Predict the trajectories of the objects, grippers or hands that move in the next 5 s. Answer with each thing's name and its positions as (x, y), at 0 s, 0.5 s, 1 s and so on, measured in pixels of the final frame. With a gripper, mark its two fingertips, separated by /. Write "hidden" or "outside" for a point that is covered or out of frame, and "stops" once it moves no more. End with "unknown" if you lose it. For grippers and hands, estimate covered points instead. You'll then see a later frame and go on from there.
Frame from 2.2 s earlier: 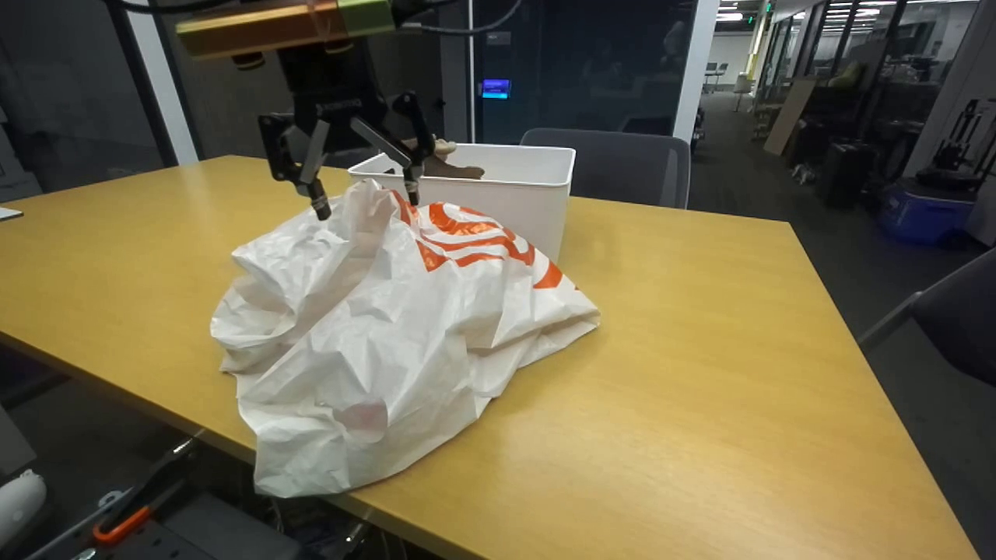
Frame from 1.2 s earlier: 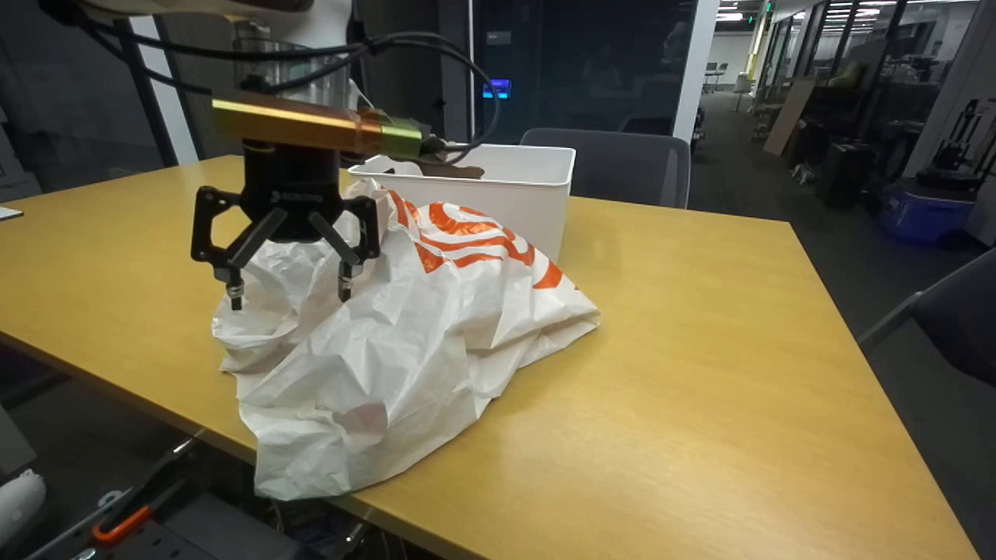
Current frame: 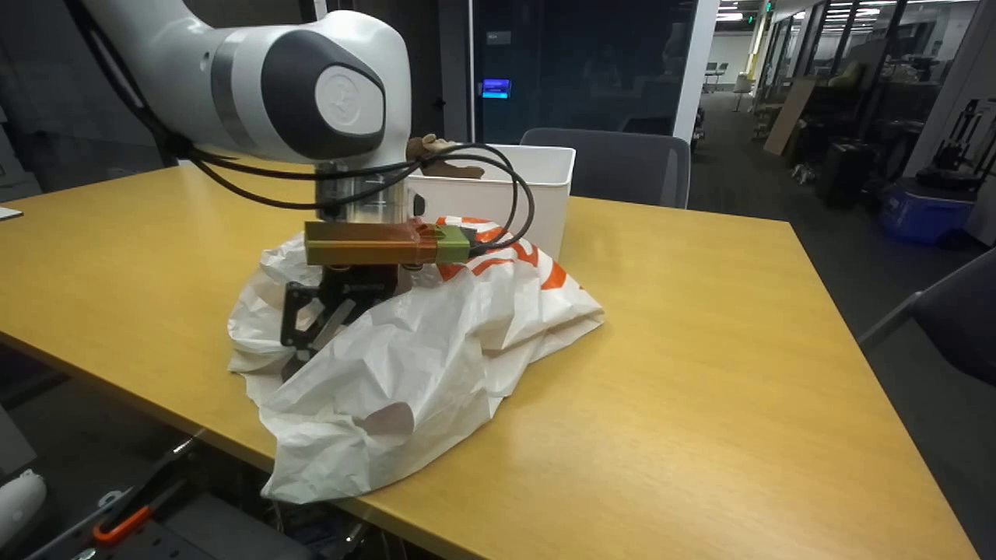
white plastic bag with red logo: (406, 350) (412, 347) (416, 345) (421, 345) (425, 338) (432, 330) stops
gripper: (397, 369)/(317, 380) (410, 359)/(332, 378) (417, 351)/(341, 371) (433, 353)/(363, 379) (429, 358)/(392, 372) (430, 353)/(393, 367) (446, 313)/(378, 340) (449, 321)/(383, 343) (441, 342)/(388, 356) (436, 342)/(393, 352) (369, 346)/(314, 342)

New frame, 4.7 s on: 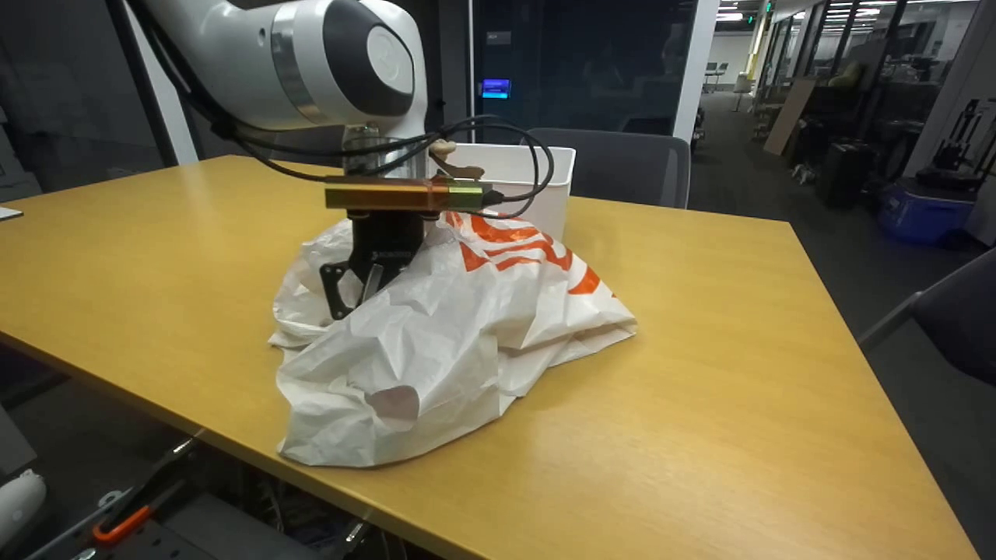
dark grey block: hidden hidden hidden (296, 254) (312, 203) (340, 155) (387, 133) (429, 118) (470, 104) hidden hidden
gripper: (417, 352)/(368, 357) (350, 325)/(296, 316) (340, 282)/(289, 268) (326, 286)/(266, 264) (339, 216)/(285, 203) (364, 157)/(313, 164) (431, 110)/(392, 138) (491, 72)/(466, 106) (482, 89)/(461, 117) (493, 83)/(461, 126) (455, 113)/(414, 148)

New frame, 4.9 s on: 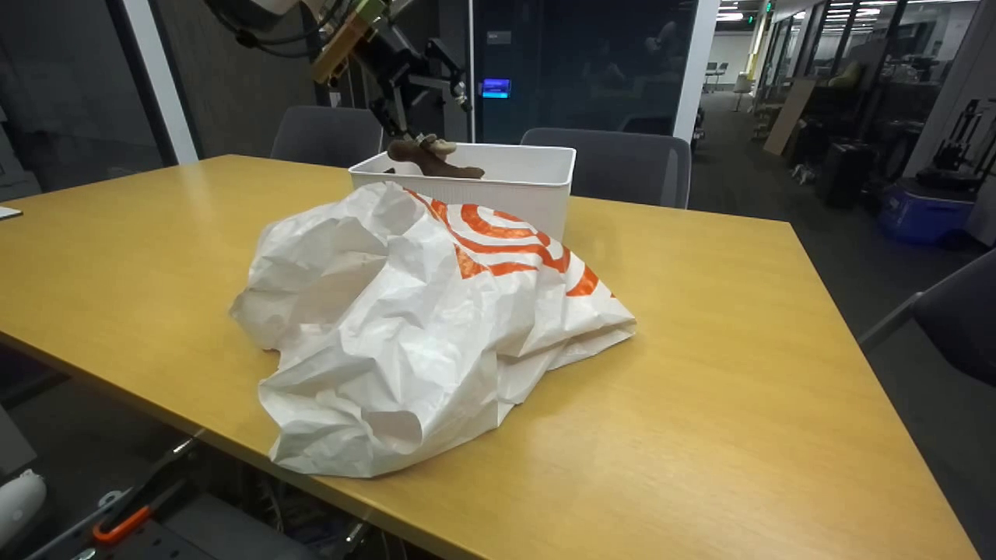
white plastic bag with red logo: (425, 322) (425, 322) (425, 322) (427, 323) (433, 325) (438, 327) (445, 333) (447, 334) (446, 331) (443, 328) (437, 328)
gripper: (470, 110)/(431, 146) (425, 120)/(373, 157) (375, 219)/(296, 231) (369, 298)/(287, 289) (425, 328)/(353, 321) (469, 318)/(406, 320) (480, 345)/(422, 344) (479, 344)/(441, 345) (470, 333)/(460, 333) (427, 331)/(420, 331) (317, 323)/(309, 321)

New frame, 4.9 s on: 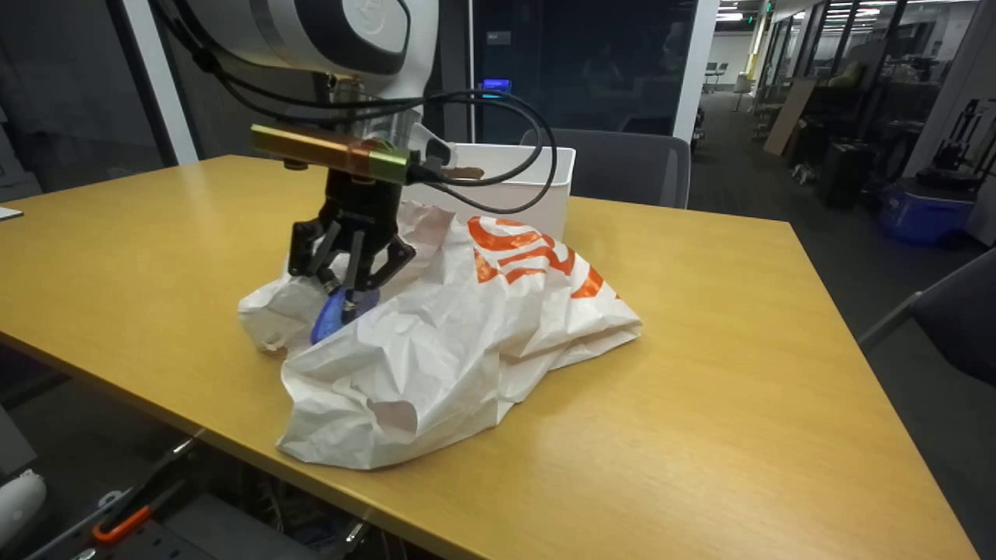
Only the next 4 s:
blue sponge: (342, 324) (278, 310) (256, 201) (323, 154) (402, 119) (477, 90) (491, 162) (495, 180) (495, 180)
gripper: (346, 321)/(338, 319) (280, 314)/(273, 311) (270, 199)/(264, 198) (235, 119)/(228, 121) (385, 97)/(380, 101) (480, 88)/(476, 92) (473, 98)/(456, 117) (444, 106)/(397, 129) (379, 99)/(314, 113)

